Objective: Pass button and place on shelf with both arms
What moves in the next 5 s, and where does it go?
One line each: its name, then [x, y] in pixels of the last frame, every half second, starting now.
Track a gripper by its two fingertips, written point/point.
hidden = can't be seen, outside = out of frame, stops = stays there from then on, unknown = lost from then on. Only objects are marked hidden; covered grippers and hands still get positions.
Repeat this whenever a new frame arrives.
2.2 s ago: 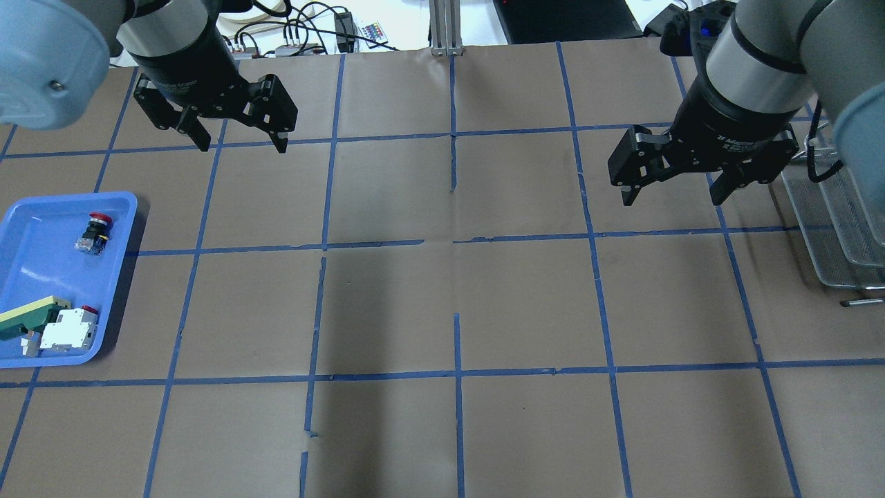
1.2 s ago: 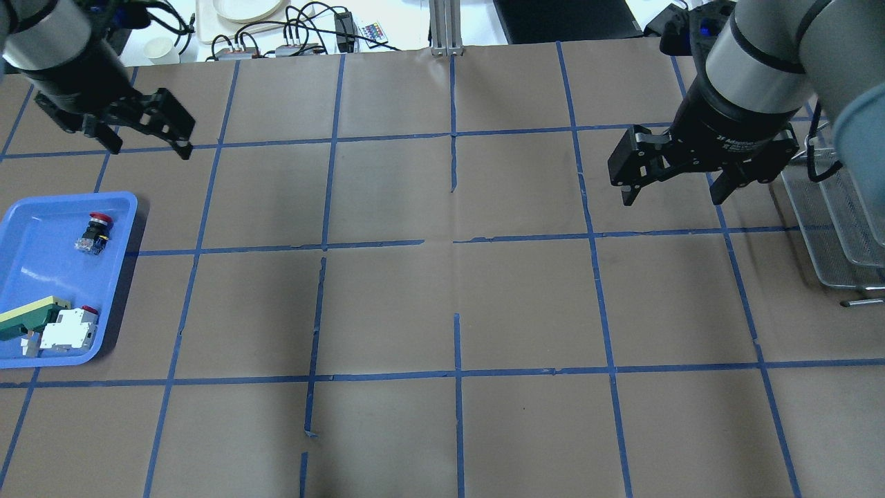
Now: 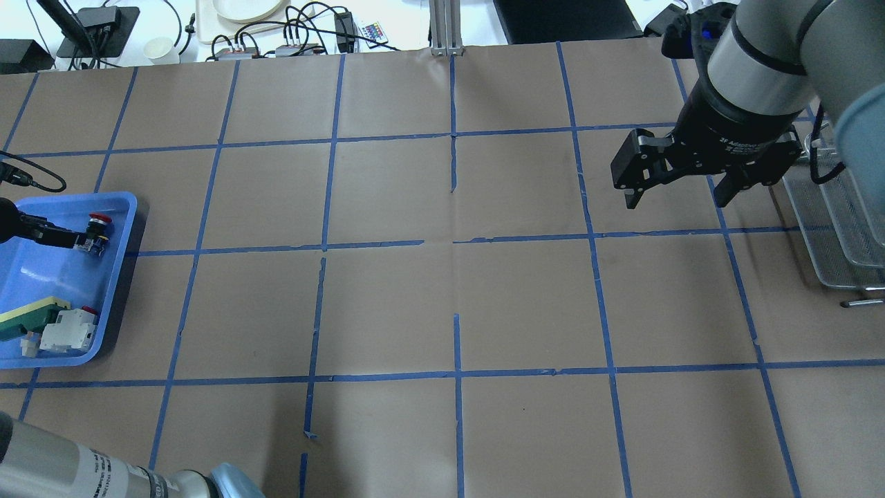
red-capped push button: [94, 232] [94, 232] [95, 232] [97, 232] [91, 214] [164, 196] [307, 216] [409, 236] [441, 250] [452, 251] [449, 244]
robot's left gripper: [73, 217]/[108, 231] [98, 236]/[129, 248] [106, 240]/[131, 250] [108, 238]/[124, 245] [97, 223]/[113, 230] [171, 206]/[184, 218] [321, 212]/[330, 234] [398, 243]/[403, 270] [431, 251]/[432, 281] [434, 247]/[432, 277] [430, 238]/[427, 268]
robot's right gripper: [635, 201]/[719, 200] [633, 201]/[717, 199] [632, 197]/[715, 197] [646, 189]/[731, 194] [628, 179]/[707, 206] [617, 154]/[668, 219] [591, 126]/[617, 202] [579, 108]/[593, 176] [565, 119]/[576, 181] [532, 150]/[547, 211] [498, 173]/[518, 235]

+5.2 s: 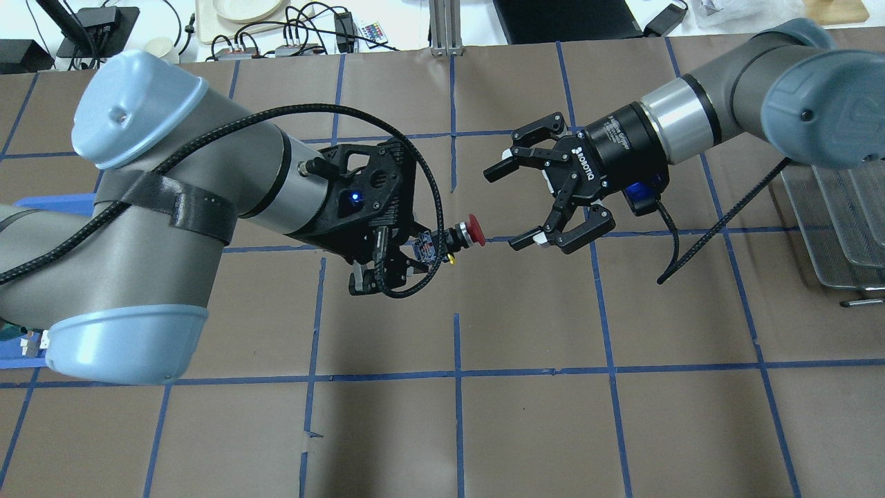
robot's right gripper: [488, 184]/[510, 247] [483, 205]/[505, 270] [483, 196]/[503, 262] [480, 188]/[498, 254] [479, 178]/[496, 245] [466, 191]/[484, 255] [464, 193]/[483, 257] [463, 201]/[479, 257] [463, 217]/[472, 247] stops

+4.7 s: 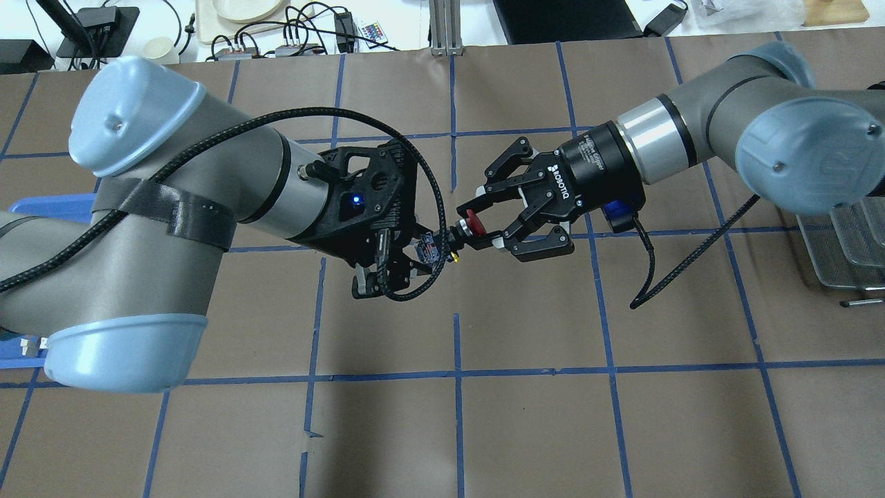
red-capped push button: [451, 239] [459, 234] [506, 214] [652, 183] hidden hidden hidden hidden hidden hidden hidden
robot's left gripper: [432, 237]/[431, 270] [425, 215]/[424, 286] [367, 182]/[377, 248] [247, 156]/[277, 203] [178, 144]/[228, 167] [196, 93]/[256, 106] [219, 109]/[287, 120] [164, 135]/[232, 131] [167, 160]/[235, 154] stops
robot's right gripper: [463, 215]/[471, 245] [463, 214]/[472, 244] [500, 199]/[510, 228] [647, 157]/[671, 182] [884, 119]/outside outside outside outside outside outside outside

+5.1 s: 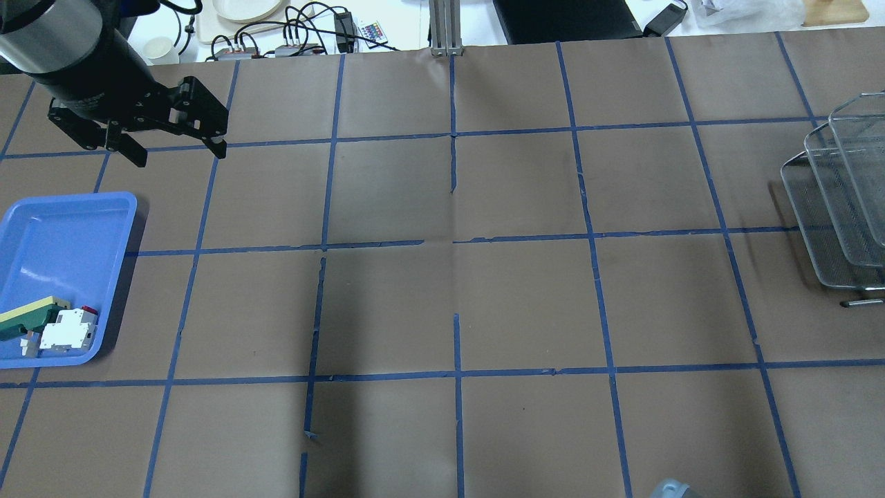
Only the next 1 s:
robot's right gripper: outside [796, 135]/outside [690, 191]/[779, 187]

